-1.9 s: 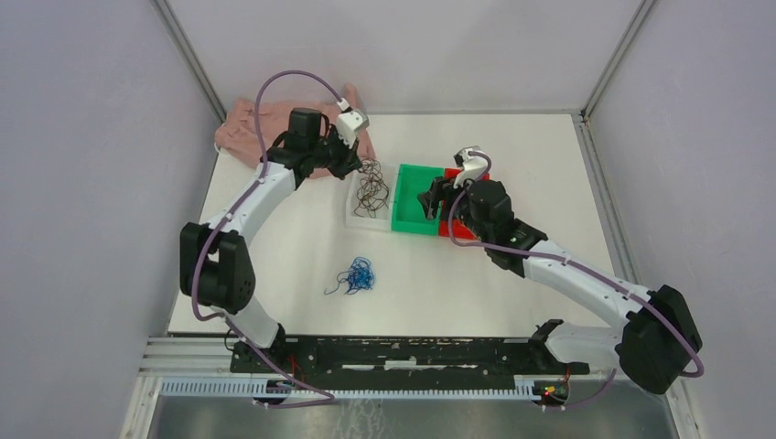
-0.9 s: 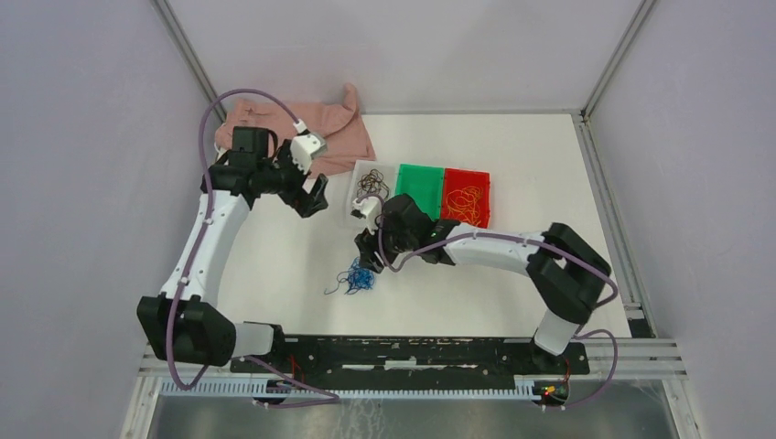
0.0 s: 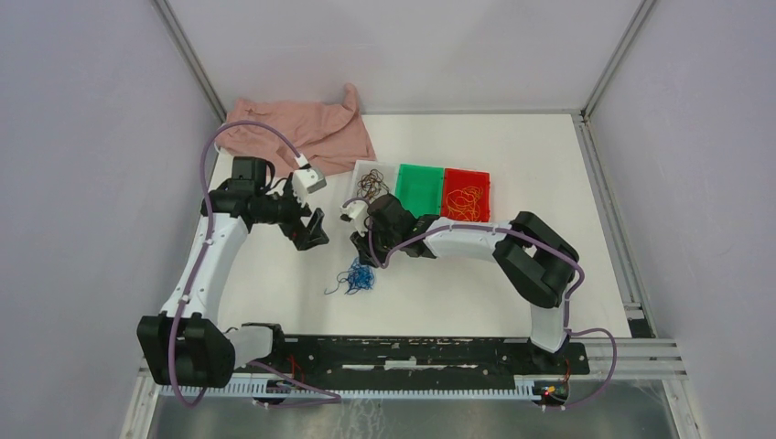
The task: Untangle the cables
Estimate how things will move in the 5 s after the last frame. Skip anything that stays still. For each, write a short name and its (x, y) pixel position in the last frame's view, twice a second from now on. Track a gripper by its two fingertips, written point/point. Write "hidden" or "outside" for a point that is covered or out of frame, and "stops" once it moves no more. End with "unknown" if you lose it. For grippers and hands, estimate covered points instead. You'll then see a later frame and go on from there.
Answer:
light blue cable: (356, 275) (358, 272) (348, 274) (347, 274) (346, 273) (347, 269) (348, 265) (345, 255) (349, 232) (348, 221) (346, 228)
dark blue cable: (358, 276) (359, 274) (349, 276) (348, 276) (346, 275) (347, 271) (349, 267) (346, 263) (350, 247) (353, 241) (353, 253)
light blue cable: (361, 278) (361, 275) (352, 278) (350, 278) (348, 277) (350, 272) (352, 268) (348, 265) (352, 249) (354, 244) (354, 256)
dark purple-blue cable: (354, 278) (356, 275) (348, 278) (347, 278) (344, 277) (346, 272) (348, 268) (343, 264) (349, 246) (351, 239) (350, 250)
robot's left gripper: (313, 215)/(328, 239) (318, 220)/(330, 247) (335, 223)/(343, 252) (334, 234)/(338, 252) (337, 240)/(339, 255) (337, 241)/(337, 241) (342, 234)/(342, 234) (347, 214)/(347, 214) (351, 192)/(351, 192) (343, 163)/(343, 163) (341, 177)/(341, 177)
robot's right gripper: (361, 261)/(364, 256) (357, 249)/(357, 249) (345, 247)/(345, 247) (342, 251)/(342, 251) (339, 252)/(339, 252) (337, 256)/(340, 252) (332, 250)/(334, 245) (333, 247)/(334, 244) (335, 257)/(338, 255) (351, 268)/(355, 265) (363, 260)/(372, 249)

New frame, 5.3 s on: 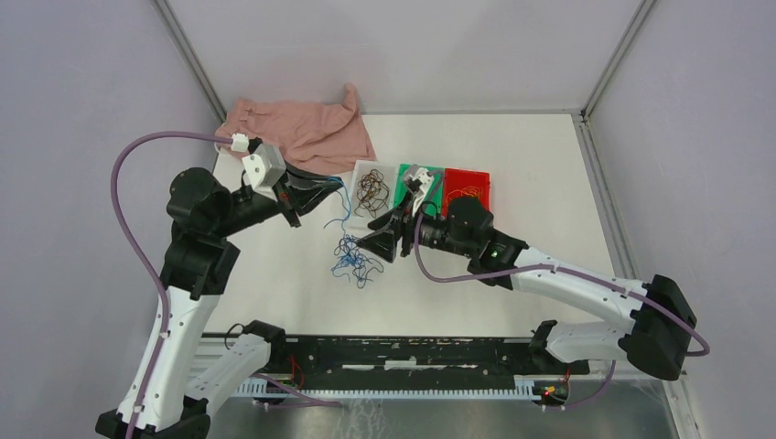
light blue cable: (348, 233) (350, 232) (344, 226) (334, 197) (305, 152) (264, 139) (352, 194) (377, 199) (387, 151) (367, 83) (380, 104)
dark blue cable: (356, 260) (361, 261) (360, 266) (355, 272) (362, 270) (374, 279) stops
light blue cable: (356, 262) (359, 260) (355, 266) (355, 275) (362, 273) (375, 284) stops
dark purple-blue cable: (353, 256) (356, 257) (355, 263) (354, 272) (361, 270) (372, 280) stops
robot's left gripper: (343, 181)/(343, 181) (348, 184)/(348, 184) (343, 169)/(343, 169) (335, 132)/(335, 132) (279, 46)/(279, 46) outside (328, 113)/(328, 113) (350, 118)/(350, 118) (363, 73)/(363, 73) outside (362, 27)/(362, 27)
robot's right gripper: (357, 241)/(367, 225) (336, 231)/(342, 222) (340, 250)/(346, 245) (344, 263)/(351, 257) (348, 271)/(357, 264) (359, 278)/(371, 269) (342, 226)/(357, 212) (366, 232)/(383, 221) (425, 213)/(453, 207) (445, 223)/(473, 219) (447, 208)/(475, 205)

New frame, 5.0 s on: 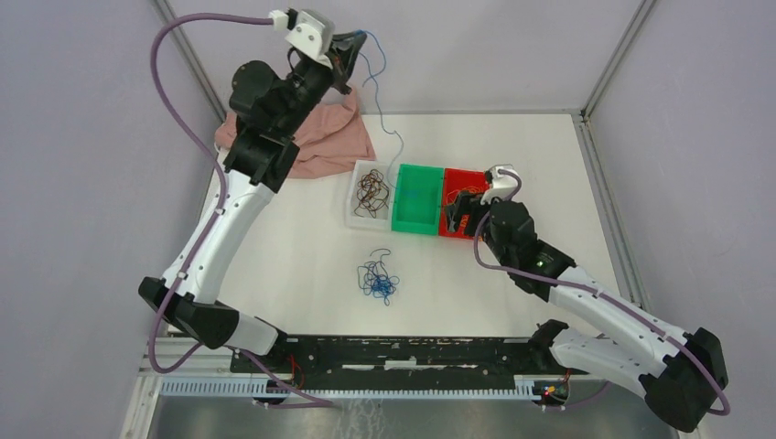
light blue cable: (381, 105) (395, 124) (401, 118) (410, 128) (419, 147) (423, 183) (417, 203) stops
robot's left gripper: (365, 33)/(365, 33) (400, 70)/(400, 70) (410, 69)/(410, 69) (413, 65)/(413, 65) (427, 98)/(427, 98) (432, 151)/(432, 151) (418, 177)/(418, 177) (411, 172)/(422, 194) (390, 148)/(405, 175) (339, 219)/(351, 246) (338, 261)/(343, 286)
robot's right gripper: (446, 205)/(475, 202) (451, 194)/(480, 193) (456, 196)/(485, 196) (460, 200)/(488, 200) (470, 201)/(499, 202) (476, 202)/(505, 203) (478, 202)/(507, 204) (477, 205)/(506, 207) (451, 214)/(478, 211) (388, 283)/(405, 270) (383, 287)/(390, 281)

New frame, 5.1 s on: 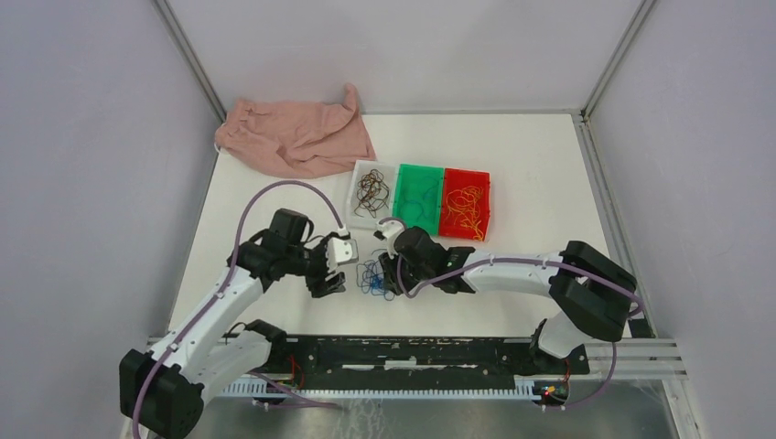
dark blue cable: (377, 278) (376, 266) (377, 261) (379, 259) (391, 257) (411, 258) (411, 264) (407, 272) (407, 216) (417, 199) (420, 201)
light blue cable: (378, 284) (374, 272) (374, 268) (376, 268) (378, 258) (378, 241) (358, 218) (334, 193) (348, 238) (356, 255) (361, 259)
dark purple-blue cable: (373, 278) (371, 267) (372, 264) (374, 263) (374, 252) (370, 234) (348, 210) (321, 186) (338, 228) (347, 244) (353, 248)
robot's left gripper: (342, 265)/(345, 289) (360, 273)/(360, 291) (365, 262)/(366, 279) (368, 269)/(368, 274) (355, 257)/(355, 257) (344, 225)/(344, 225) (320, 164)/(320, 164) (297, 142)/(297, 142) (332, 217)/(332, 217) (336, 234)/(336, 234) (340, 237)/(340, 237)
robot's right gripper: (384, 284)/(389, 280) (388, 271)/(388, 271) (378, 264)/(379, 264) (376, 255)/(377, 255) (406, 253)/(407, 253) (434, 262)/(434, 262) (432, 281)/(432, 281) (425, 273)/(426, 273) (417, 209)/(418, 208) (433, 188)/(434, 188) (416, 186)/(432, 178)

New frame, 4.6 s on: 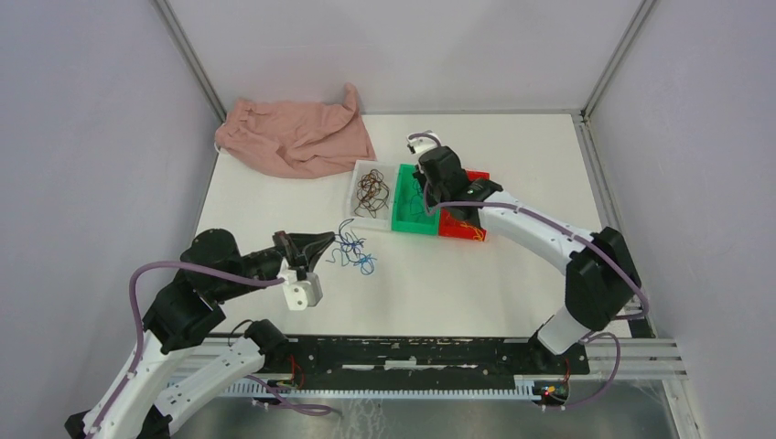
light blue cable: (356, 256) (363, 260) (367, 261) (368, 260) (370, 255) (399, 259) (412, 261) (414, 212) (417, 211) stops
dark purple-blue cable: (348, 245) (354, 249) (359, 250) (360, 249) (361, 244) (362, 211) (310, 135) (324, 173) (335, 180) (346, 186) (370, 197)
robot's left gripper: (337, 235)/(337, 235) (342, 236)/(342, 236) (350, 236)/(350, 236) (351, 235)/(351, 235) (349, 231)/(349, 231) (334, 191)/(334, 191) (299, 109)/(299, 109) (305, 132)/(305, 132) (317, 149)/(317, 149) (321, 156)/(321, 156) (361, 170)/(361, 170)
robot's right gripper: (432, 187)/(433, 187) (411, 183)/(429, 175) (402, 217)/(416, 201) (381, 266)/(389, 247) (383, 257)/(383, 257) (417, 260)/(417, 260) (425, 271)/(425, 271) (427, 206)/(427, 206) (433, 195)/(433, 195) (423, 190)/(425, 189) (427, 156)/(451, 153)

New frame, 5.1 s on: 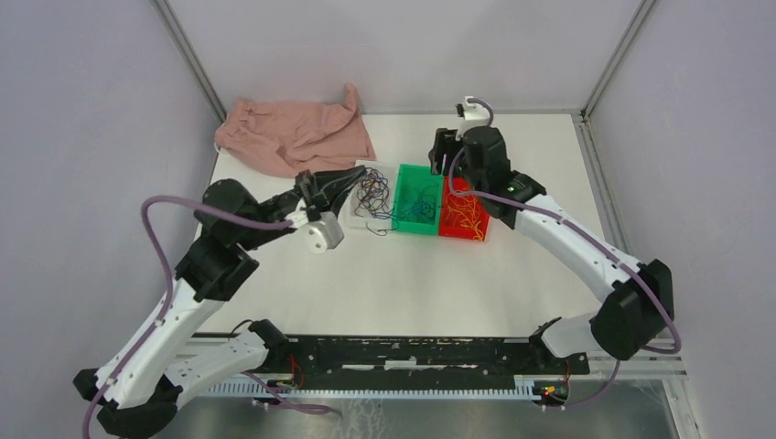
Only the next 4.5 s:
dark purple-blue cable: (375, 199) (408, 193) (421, 182) (423, 169) (420, 193) (419, 204) stops
robot's left gripper: (369, 169)/(369, 169) (409, 168)/(409, 168) (420, 168)/(420, 168) (419, 127)/(419, 127) (411, 169)/(411, 169) (418, 187)/(418, 187) (421, 184)/(421, 184) (418, 173)/(418, 199) (402, 161)/(403, 192) (361, 125)/(370, 159)
robot's right gripper: (432, 153)/(456, 151) (473, 161)/(498, 163) (489, 165)/(514, 168) (490, 167)/(514, 171) (491, 166)/(514, 171) (490, 167)/(512, 172) (489, 177)/(511, 182) (486, 220)/(508, 226) (476, 238)/(495, 243) (474, 235)/(477, 236)

